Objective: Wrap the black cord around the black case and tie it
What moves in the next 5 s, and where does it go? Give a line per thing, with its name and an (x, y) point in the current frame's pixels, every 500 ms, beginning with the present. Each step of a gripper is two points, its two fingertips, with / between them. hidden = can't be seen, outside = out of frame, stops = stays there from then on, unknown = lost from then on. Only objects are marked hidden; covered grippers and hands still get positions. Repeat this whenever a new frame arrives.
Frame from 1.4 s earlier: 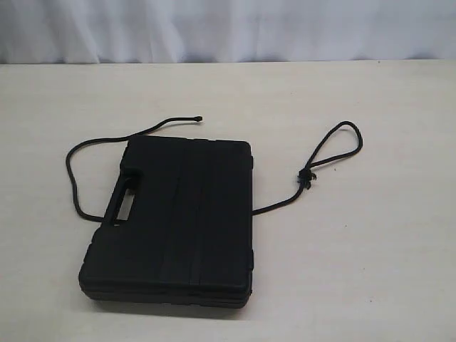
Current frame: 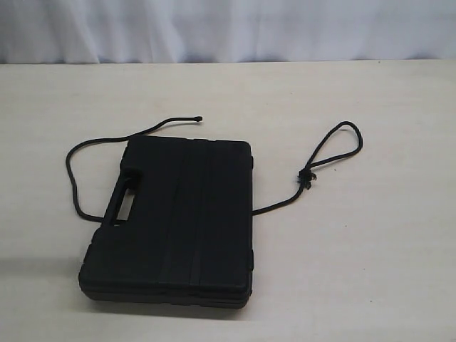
black plastic case: (175, 219) (175, 219) (175, 219) (176, 215) (184, 191) (198, 179) (206, 177) stops
robot's left gripper: outside (70, 181)/(95, 184) (105, 190)/(132, 196) (127, 193)/(137, 194) (137, 138)/(150, 138) (169, 127)/(182, 121) (180, 118)/(193, 111) (183, 116)/(196, 109) stops
robot's right gripper: outside outside outside outside outside outside (222, 205)/(275, 143) (228, 156)/(274, 97) (282, 203)/(326, 148) (181, 252)/(235, 194) (137, 241)/(196, 195)

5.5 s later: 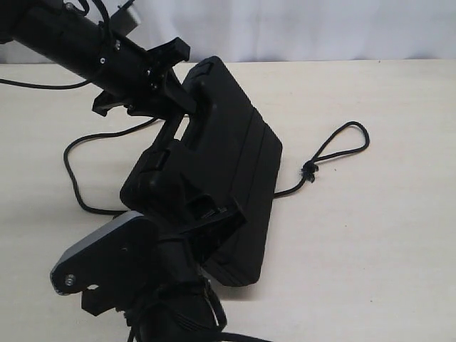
black plastic case: (208, 176) (202, 170) (201, 169) (207, 158) (212, 151) (218, 148) (221, 146) (221, 139) (219, 131) (216, 126) (216, 122)
black cord with loop: (204, 164) (203, 163) (203, 163) (202, 159) (201, 156) (200, 154) (198, 153) stops
robot's left gripper: (184, 115)/(196, 108) (184, 111)/(196, 106) (184, 106)/(196, 102) (186, 99)/(198, 91) (192, 89)/(203, 76) (194, 89)/(205, 76) (193, 87)/(206, 77) (189, 52)/(216, 40) (68, 20)/(98, 31) (100, 112)/(127, 136) (97, 134)/(123, 158)
robot's right gripper: (123, 217)/(184, 180) (134, 205)/(161, 188) (145, 194)/(148, 192) (199, 193)/(254, 166) (162, 210)/(235, 166) (171, 178)/(239, 146) (187, 165)/(230, 146) (187, 163)/(231, 145) (204, 103)/(252, 100) (194, 97)/(241, 101) (205, 87)/(251, 97)

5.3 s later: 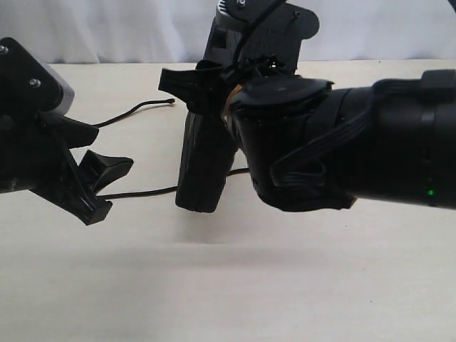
black plastic case: (217, 118) (217, 116) (217, 116) (217, 116) (216, 116) (215, 118) (214, 121) (222, 124) (229, 127) stops
robot's left gripper: (96, 134)/(129, 165) (120, 157)/(157, 214) (113, 168)/(158, 221) (143, 166)/(187, 232) (165, 177)/(205, 242) (187, 153)/(229, 205) (180, 148)/(227, 189) (197, 150)/(232, 182) (199, 167)/(231, 200) (198, 172)/(230, 204) (184, 175)/(216, 199)
robot's right gripper: (206, 82)/(251, 95) (208, 80)/(252, 94) (207, 80)/(252, 93) (207, 79)/(251, 93) (206, 80)/(250, 93) (198, 92)/(241, 108) (198, 92)/(240, 112) (208, 97)/(249, 118) (200, 93)/(252, 116) (274, 35)/(335, 56) (320, 99)/(370, 117)

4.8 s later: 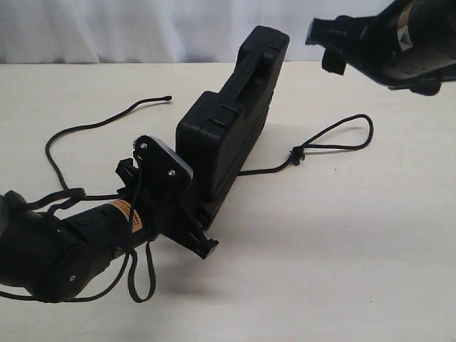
black plastic case: (228, 127) (225, 126) (226, 126) (234, 128) (257, 136) (251, 148) (249, 160) (254, 170) (251, 174) stops
black cord with loop: (197, 151) (196, 151) (192, 149) (188, 153) (190, 173) (188, 165) (186, 159) (190, 160) stops
robot's left gripper: (191, 176)/(222, 205) (181, 175)/(213, 198) (180, 175)/(212, 197) (181, 171)/(209, 200) (174, 152)/(197, 186) (162, 168)/(183, 206) (161, 199)/(184, 236) (170, 220)/(192, 280) (169, 217)/(196, 286) (139, 138)/(193, 209) (227, 111)/(276, 120)
robot's right gripper: (327, 61)/(385, 77) (300, 141)/(328, 158) (314, 141)/(316, 143) (300, 175)/(303, 174) (304, 193)/(306, 193) (294, 175)/(296, 175) (287, 162)/(290, 162) (288, 167)/(290, 167) stops

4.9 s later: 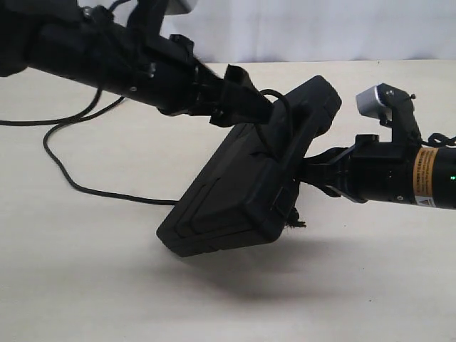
black plastic case: (251, 174) (251, 175) (253, 182) (255, 210) (248, 213) (240, 215) stops
black cord with loop: (192, 160) (193, 160) (195, 162) (197, 171) (194, 171) stops
robot's left gripper: (218, 101)/(268, 113) (260, 117)/(281, 119) (278, 116)/(279, 116) (283, 126)/(284, 126) (281, 125)/(282, 125) (277, 131)/(278, 131) (246, 124)/(269, 136) (61, 95)/(92, 98) (68, 99)/(95, 108) (123, 85)/(139, 97) (132, 98)/(133, 99)
robot's right gripper: (288, 167)/(290, 167) (289, 167)/(292, 167) (291, 168)/(323, 172) (319, 137)/(356, 133) (276, 210)/(304, 200) (257, 187)/(277, 177) (266, 179)/(269, 177) stops

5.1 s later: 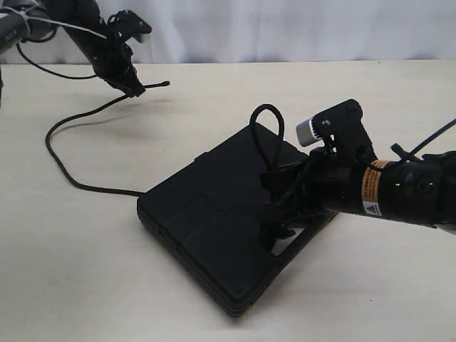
black plastic case: (237, 217) (232, 211) (225, 210) (225, 210) (225, 210) (227, 210) stops
black cord with loop: (192, 169) (196, 164) (204, 167) (210, 164) (218, 167) (224, 168) (230, 169) stops
robot's left gripper: (138, 93)/(139, 94) (157, 89)/(157, 90) (190, 116)/(190, 117) (204, 100)/(203, 101) (229, 115)/(228, 116) (253, 117)/(252, 118) (275, 123)/(274, 124) stops
robot's right gripper: (262, 177)/(264, 175) (251, 172)/(253, 171) (244, 182)/(247, 179) (249, 184)/(252, 182) (258, 184)/(261, 182) (261, 175)/(263, 173) (262, 178)/(270, 173) (270, 175)/(303, 161) (304, 184)/(341, 169) (330, 119)/(354, 117) (360, 34)/(382, 36)

